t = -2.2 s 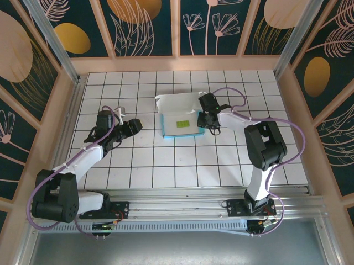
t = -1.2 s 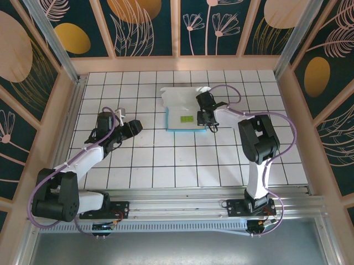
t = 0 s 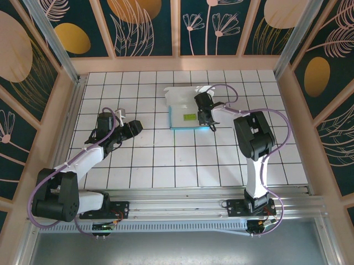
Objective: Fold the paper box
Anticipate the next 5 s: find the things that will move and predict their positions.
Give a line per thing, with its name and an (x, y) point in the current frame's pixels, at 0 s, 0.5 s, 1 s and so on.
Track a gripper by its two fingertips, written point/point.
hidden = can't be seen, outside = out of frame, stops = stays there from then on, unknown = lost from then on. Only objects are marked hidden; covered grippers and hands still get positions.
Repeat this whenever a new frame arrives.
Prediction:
robot's left gripper: (133, 128)/(141, 125) (133, 128)/(141, 125) (134, 128)/(141, 125) (134, 128)/(141, 125) (134, 128)/(142, 125) (144, 118)/(153, 116) (163, 110)/(171, 110) (165, 112)/(169, 112) (160, 106)/(168, 106) (148, 82)/(158, 85) (156, 84)/(163, 92)
robot's right gripper: (208, 120)/(210, 120) (206, 119)/(212, 119) (204, 113)/(211, 113) (208, 115)/(209, 115) (206, 116)/(210, 116) (212, 109)/(220, 111) (221, 107)/(231, 111) (223, 110)/(233, 115) (220, 101)/(232, 102) (212, 97)/(219, 95) (212, 93)/(214, 92)

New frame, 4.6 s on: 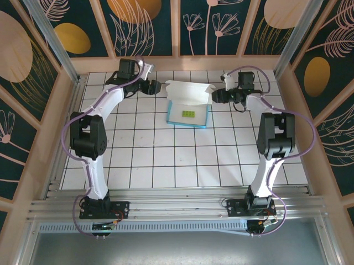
blue and white paper box: (189, 104) (189, 103) (188, 101) (185, 100) (185, 100) (182, 100) (182, 103) (183, 107) (184, 110) (185, 112) (187, 114)
green toy brick: (188, 114) (189, 114) (185, 112) (184, 111) (184, 111) (183, 111) (184, 112) (185, 114) (186, 116) (187, 118) (189, 121)
robot's left gripper: (150, 83)/(160, 86) (158, 85)/(164, 94) (162, 84)/(167, 96) (163, 77)/(167, 86) (165, 80)/(167, 83) (164, 83)/(167, 85) (164, 89)/(169, 90) (164, 93)/(169, 93) (164, 98)/(169, 97) (165, 100)/(169, 98) (167, 101)/(171, 99)
robot's right gripper: (212, 96)/(218, 94) (212, 93)/(213, 92) (211, 94)/(211, 94) (209, 93)/(209, 93) (208, 93)/(209, 93) (205, 92)/(205, 91) (204, 94)/(204, 94) (203, 96)/(203, 96) (203, 100)/(203, 100) (203, 104)/(203, 104) (205, 105)/(205, 105)

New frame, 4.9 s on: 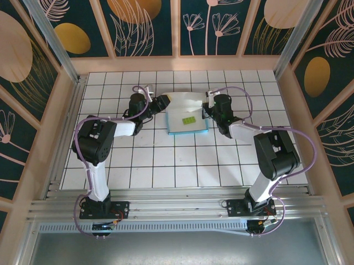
blue and white paper box: (186, 113) (189, 117) (189, 119) (190, 123) (190, 126) (196, 115) (204, 116) stops
green toy brick: (189, 120) (190, 123) (191, 124) (191, 126) (191, 127) (198, 129) (196, 135) stops
robot's left gripper: (167, 101)/(170, 98) (169, 105)/(172, 103) (170, 109)/(173, 107) (169, 114)/(172, 112) (169, 117)/(172, 115) (173, 120)/(176, 119) (175, 131)/(180, 130) (168, 112)/(175, 113) (171, 112)/(174, 111) (177, 110)/(179, 109) (179, 110)/(180, 109)
robot's right gripper: (204, 104)/(205, 104) (206, 109)/(207, 109) (208, 112)/(208, 112) (207, 115)/(208, 115) (207, 119)/(208, 119) (202, 128)/(206, 127) (210, 123)/(215, 124) (231, 100)/(238, 103) (236, 94)/(237, 95) (228, 98)/(228, 98) (225, 100)/(225, 100)

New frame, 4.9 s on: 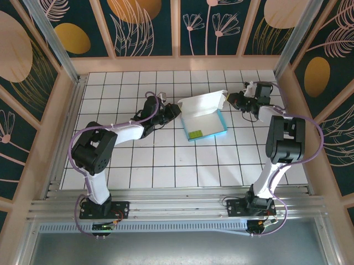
green toy brick: (195, 134) (193, 132) (197, 131) (197, 131) (197, 131) (196, 131) (195, 131) (196, 132) (192, 132) (189, 132) (188, 132)
robot's right gripper: (226, 99)/(226, 99) (223, 104)/(223, 104) (222, 108)/(223, 109) (234, 91)/(234, 91) (225, 94)/(225, 94) (230, 87)/(230, 87) (221, 91)/(221, 91) (221, 95)/(221, 95) (220, 103)/(220, 103) (219, 106)/(219, 106) (218, 106)/(218, 107)

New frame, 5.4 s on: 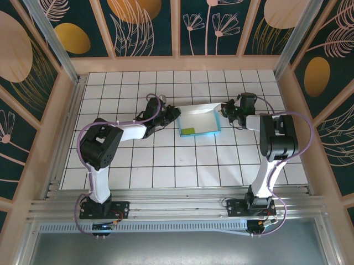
blue and white paper box: (199, 120) (198, 120) (197, 121) (200, 118) (206, 112) (209, 108) stops
green toy brick: (188, 131) (187, 132) (187, 132) (196, 128) (211, 121) (219, 117) stops
robot's left gripper: (179, 113)/(180, 112) (177, 115)/(178, 114) (177, 116)/(178, 115) (183, 117)/(184, 116) (182, 117)/(183, 116) (180, 112)/(180, 112) (183, 109)/(184, 108) (183, 109)/(184, 109) (182, 107)/(183, 107) (182, 107)/(183, 107) (186, 113)/(186, 112)
robot's right gripper: (218, 107)/(218, 107) (216, 109)/(216, 109) (215, 109)/(215, 109) (205, 117)/(205, 117) (213, 116)/(213, 116) (237, 86)/(237, 86) (227, 85)/(227, 85) (227, 92)/(227, 92) (204, 76)/(211, 87) (207, 82)/(213, 91) (209, 94)/(212, 99)

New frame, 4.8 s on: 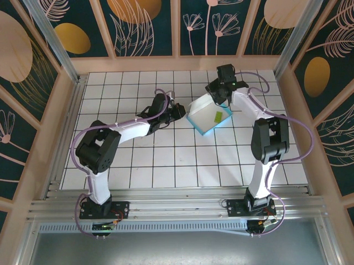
blue and white paper box: (209, 110) (206, 108) (204, 106) (201, 103) (201, 102) (200, 100) (199, 100) (198, 101) (197, 100) (184, 101) (179, 102)
green toy brick: (218, 117) (216, 114) (213, 112) (210, 109) (210, 109) (210, 109) (209, 110) (208, 111) (207, 110) (194, 115) (184, 119)
robot's left gripper: (184, 110)/(184, 110) (188, 114)/(189, 114) (187, 116)/(188, 116) (181, 113)/(182, 113) (172, 109)/(178, 109) (170, 107)/(179, 108) (170, 107)/(182, 110) (165, 105)/(177, 107) (168, 103)/(180, 105) (157, 98)/(169, 98) (144, 94)/(156, 95)
robot's right gripper: (209, 90)/(212, 96) (209, 95)/(212, 99) (209, 92)/(211, 94) (209, 92)/(210, 95) (208, 78)/(217, 86) (223, 85)/(232, 80) (212, 85)/(216, 75) (208, 83)/(209, 81) (204, 80)/(205, 78) (203, 85)/(203, 85) (201, 91)/(201, 91)

